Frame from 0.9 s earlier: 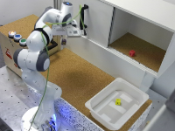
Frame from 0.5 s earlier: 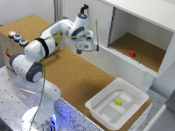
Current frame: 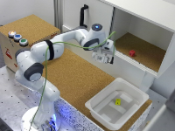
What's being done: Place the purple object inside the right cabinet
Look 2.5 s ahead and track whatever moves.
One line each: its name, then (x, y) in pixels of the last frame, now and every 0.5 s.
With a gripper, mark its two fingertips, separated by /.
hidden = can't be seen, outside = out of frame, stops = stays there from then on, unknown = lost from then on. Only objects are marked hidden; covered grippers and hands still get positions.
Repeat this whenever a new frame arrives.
gripper: (105, 55)/(102, 54) (126, 56)/(122, 54) (139, 57)/(136, 55) (144, 58)/(140, 56) (144, 56)/(141, 54) (147, 52)/(138, 48)

